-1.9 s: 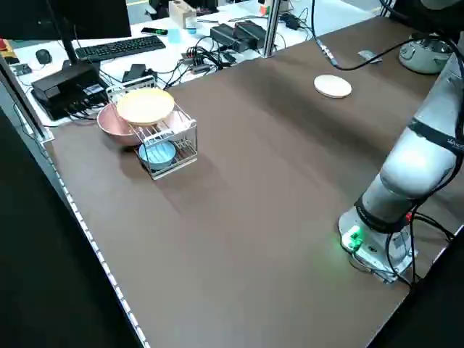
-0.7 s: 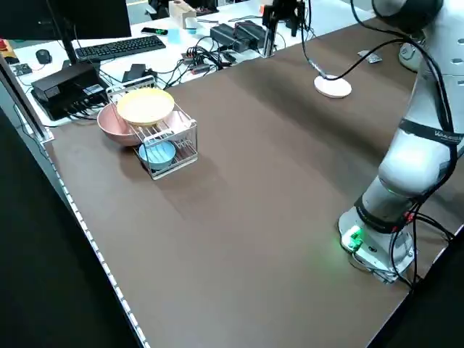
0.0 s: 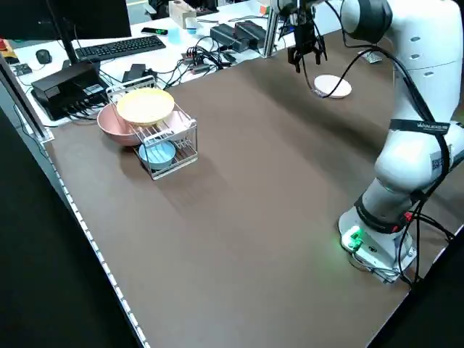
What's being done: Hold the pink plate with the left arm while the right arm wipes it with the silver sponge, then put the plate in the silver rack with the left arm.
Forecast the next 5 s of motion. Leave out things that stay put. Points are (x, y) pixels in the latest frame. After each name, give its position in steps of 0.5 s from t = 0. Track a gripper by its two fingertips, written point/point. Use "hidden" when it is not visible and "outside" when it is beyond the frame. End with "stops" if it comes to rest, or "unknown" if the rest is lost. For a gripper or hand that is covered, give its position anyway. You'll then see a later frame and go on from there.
left gripper: (298, 72)/(325, 62) (305, 82)/(331, 73) (306, 83)/(333, 75) (309, 85)/(335, 77) (313, 89)/(337, 80) (314, 92)/(332, 83) (314, 94)/(326, 86) (316, 94)/(324, 87) stops
right gripper: outside outside outside (362, 46)/(381, 40) (363, 55)/(379, 49) (365, 56)/(376, 52) (367, 57)/(374, 54) (366, 54)/(372, 51) (365, 49)/(371, 47) (358, 54)/(364, 52) (350, 61)/(356, 59)

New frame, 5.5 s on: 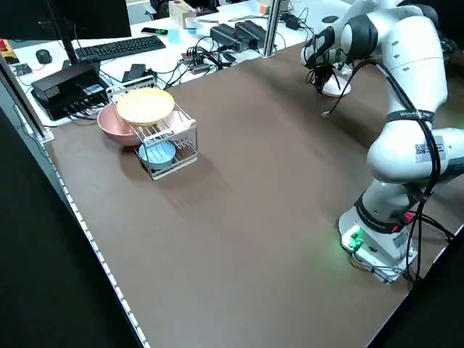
silver sponge: (345, 70) (341, 75) (337, 81) (334, 85) (334, 85) (334, 84) (334, 86) (334, 86) hidden hidden hidden
right gripper: (341, 68)/(347, 67) (338, 74)/(344, 73) (334, 80)/(340, 79) (331, 85)/(337, 83) (332, 84)/(338, 82) (332, 83)/(338, 81) (332, 85)/(337, 83) (336, 79)/(342, 78) (346, 66)/(352, 65) (357, 55)/(363, 53) (371, 59)/(377, 57)

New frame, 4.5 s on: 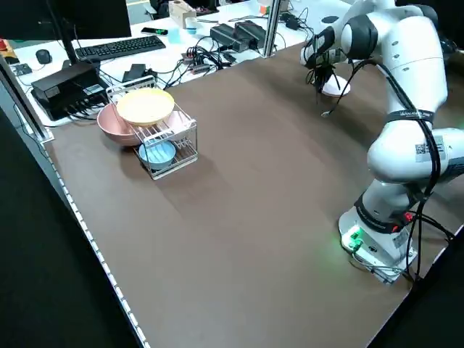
pink plate: (332, 86) (332, 86) (331, 85) (331, 85) (331, 84) (323, 77) (309, 65) (296, 53) (265, 49) (227, 49) (198, 62)
left gripper: (319, 93)/(322, 88) (316, 94)/(323, 88) (314, 94)/(324, 87) (316, 92)/(322, 87) (317, 91)/(321, 87) (308, 82)/(311, 79) (292, 69)/(295, 65) (276, 55)/(279, 52) (245, 52)/(247, 48) (205, 55)/(208, 50) (176, 70)/(179, 66)
right gripper: (356, 54)/(362, 53) (370, 59)/(376, 57) (379, 61)/(386, 59) (377, 61)/(389, 57) (375, 60)/(391, 56) outside outside outside outside outside outside

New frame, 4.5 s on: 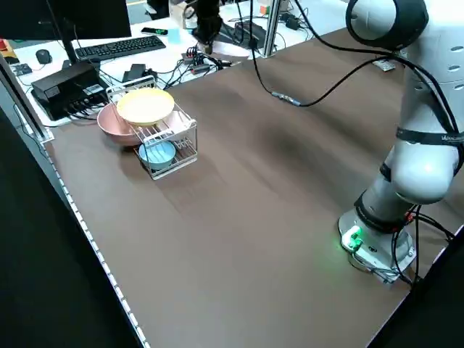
pink plate: (229, 49) (200, 61) (171, 74) (147, 85) (145, 90) (144, 95) (144, 98) (145, 102) stops
left gripper: (207, 54)/(210, 49) (178, 69)/(181, 65) (149, 85)/(152, 80) (126, 98)/(129, 94) (125, 104)/(128, 99) (124, 108)/(128, 104) (123, 108)/(130, 106) (121, 107)/(132, 109) (123, 103)/(137, 103) (131, 87)/(151, 76) (157, 61)/(180, 53)

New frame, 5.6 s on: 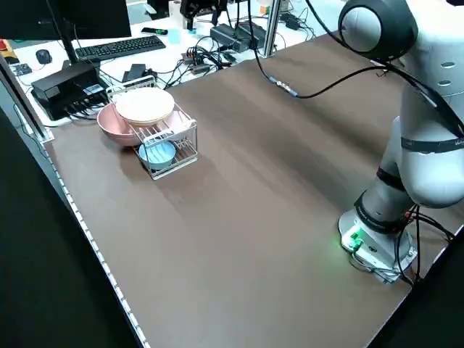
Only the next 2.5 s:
left gripper: (189, 30)/(216, 25) (220, 23)/(245, 19) (233, 17)/(258, 14) (239, 11)/(263, 8) stops

